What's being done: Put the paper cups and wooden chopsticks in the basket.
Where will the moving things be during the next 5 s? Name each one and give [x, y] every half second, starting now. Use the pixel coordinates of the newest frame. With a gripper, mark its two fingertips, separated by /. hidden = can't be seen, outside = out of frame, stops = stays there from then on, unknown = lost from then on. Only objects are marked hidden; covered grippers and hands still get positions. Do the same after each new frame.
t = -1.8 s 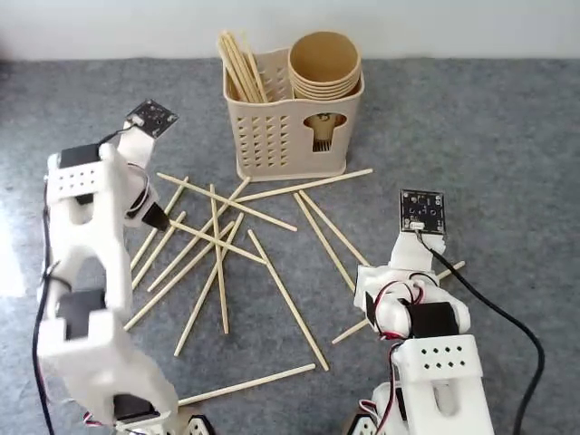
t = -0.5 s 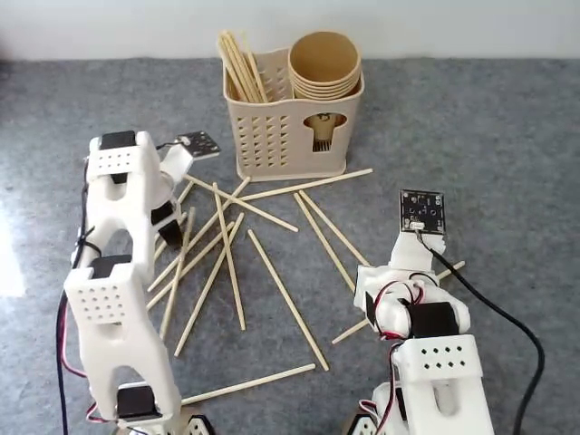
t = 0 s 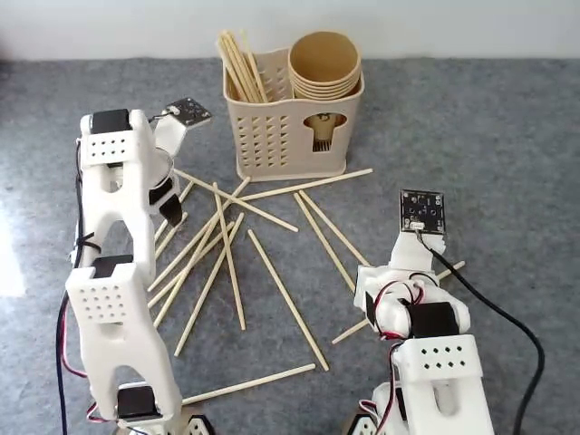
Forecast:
wooden chopstick: [231, 198] [231, 198] [226, 203] [221, 209] [218, 217] stops
wooden chopstick: [191, 263] [193, 260] [189, 267] [185, 274] stops
wooden chopstick: [156, 238] [155, 237] [150, 236] [144, 235] stops
wooden chopstick: [142, 271] [156, 252] [127, 240] [98, 229] [120, 179] [156, 76] [191, 38] [236, 56] [246, 82] stops
left gripper: [152, 216]/[177, 227] [165, 225]/[184, 234] [149, 205]/[164, 212] [133, 185]/[143, 191] [141, 144]/[149, 148] [156, 59]/[165, 59] [179, 13]/[188, 11] [210, 7]/[219, 5] [198, 14]/[233, 7] [150, 114]/[190, 116] [141, 188]/[169, 198]

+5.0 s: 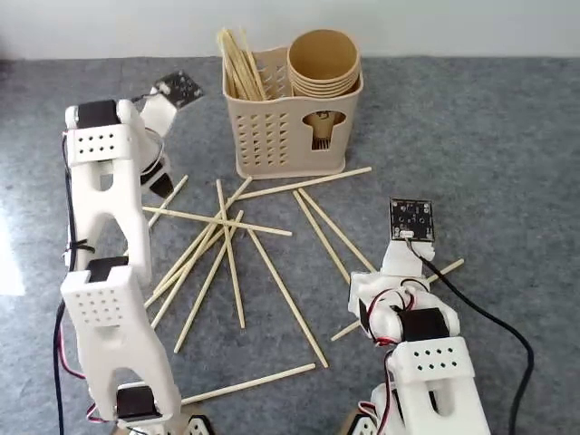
wooden chopstick: [217, 220] [220, 222] [225, 225] [207, 213] [164, 222] [144, 237] [147, 240] [146, 239] [143, 237] [141, 236] [137, 233]
left gripper: [141, 188]/[169, 198] [174, 207]/[195, 220] [191, 217]/[207, 230] [169, 218]/[179, 229] [127, 233]/[135, 243] [103, 237]/[122, 251] [137, 225]/[164, 241] [173, 213]/[197, 227] [174, 207]/[192, 218] [175, 200]/[187, 209] [172, 196]/[181, 203]

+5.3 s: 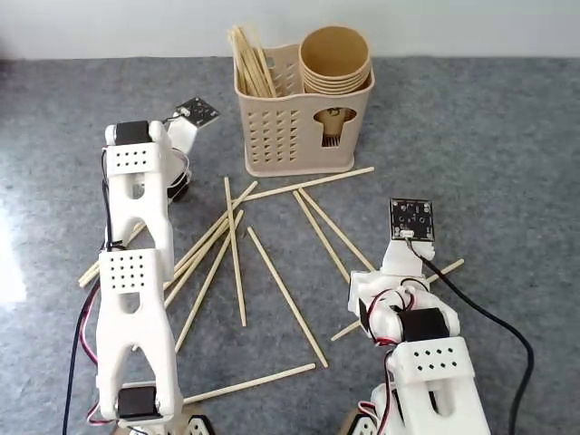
wooden chopstick: [135, 232] [122, 188] [160, 105] [202, 44] [241, 40] [253, 68] [254, 75] [255, 82] stops
wooden chopstick: [133, 233] [119, 223] stops
left gripper: [169, 195]/[177, 201] [141, 150]/[150, 154] [169, 76]/[178, 77] [189, 11]/[199, 10] [214, 1]/[223, 0] [209, 9]/[222, 6] [159, 26]/[180, 20] [108, 42]/[138, 35] [121, 140]/[147, 145] [133, 175]/[155, 183] [141, 188]/[159, 198]

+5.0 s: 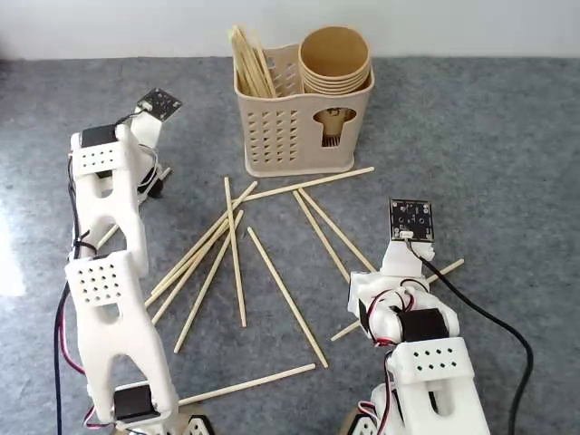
wooden chopstick: [119, 223] [120, 223] [117, 222] [118, 211] [118, 200] [119, 188] [157, 158] [191, 89] [228, 15] [254, 59] [263, 72]
left gripper: [141, 188]/[159, 198] [146, 192]/[154, 199] [145, 197]/[152, 203] [140, 179]/[148, 185] [135, 162]/[143, 166] [130, 145]/[139, 148] [159, 95]/[169, 95] [173, 25]/[183, 23] [201, 0]/[210, 0] [226, 0]/[235, 0] [211, 71]/[225, 74]

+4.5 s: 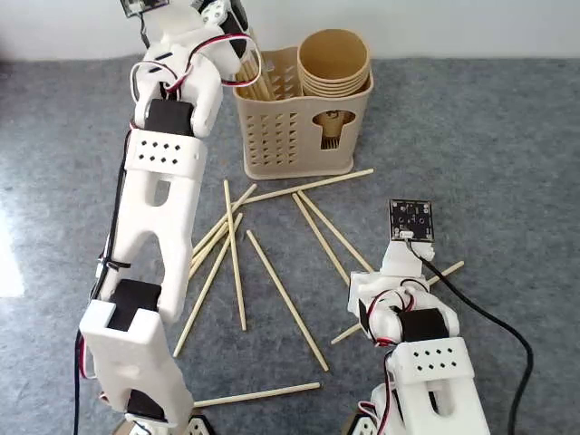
wooden chopstick: [179, 286] [179, 286] [179, 286] [179, 286] [179, 286] [179, 286] [179, 285] [179, 275] [170, 237] [159, 205] [160, 131]
wooden chopstick: [254, 59] [263, 72] [272, 85] [279, 95] stops
wooden chopstick: [204, 240] [204, 240] [204, 240] [204, 240] [204, 240] [204, 240] [207, 242] [200, 238] [183, 192] [144, 216] [148, 178]
wooden chopstick: [177, 277] [177, 277] [177, 277] [177, 277] [177, 277] [177, 277] [178, 278] [173, 270] [151, 234] [131, 227] [123, 201]
wooden chopstick: [235, 255] [235, 255] [235, 255] [235, 255] [235, 255] [235, 255] [235, 256] [232, 256] [227, 247] [227, 255] [223, 256]
left gripper: [226, 0]/[235, 0] [211, 71]/[225, 74] [197, 142]/[216, 148] [187, 206]/[210, 214] [196, 243]/[217, 253] [197, 245]/[217, 255] [198, 246]/[208, 252] [194, 238]/[202, 245] [172, 214]/[180, 219] [157, 195]/[166, 199] [139, 107]/[149, 105]

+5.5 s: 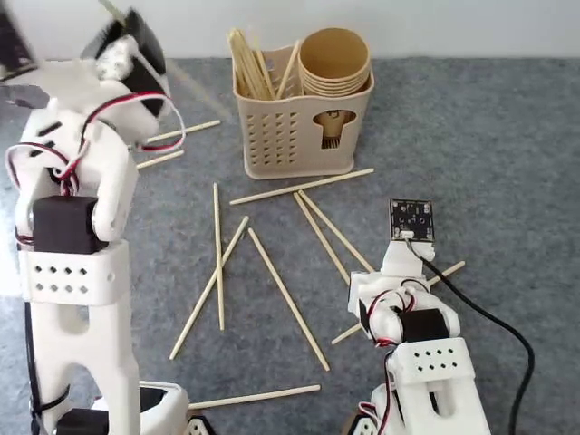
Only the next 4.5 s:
wooden chopstick: [161, 58] [194, 73] [227, 88] [253, 101] stops
wooden chopstick: [151, 140] [151, 140] [151, 140] [151, 140] [151, 140] [151, 140] [152, 144] [155, 166] [159, 188] [159, 188]
wooden chopstick: [114, 175] [114, 175] [114, 175] [114, 175] [114, 175] [114, 175] [114, 175] [116, 186] [118, 203] [118, 203]
left gripper: [121, 20]/[132, 10] [134, 23]/[159, 11] [147, 25]/[185, 11] [146, 37]/[191, 21] [118, 83]/[148, 68] [127, 119]/[152, 113] [131, 147]/[151, 145] [134, 169]/[151, 170] [134, 185]/[150, 188] [133, 183]/[147, 185]

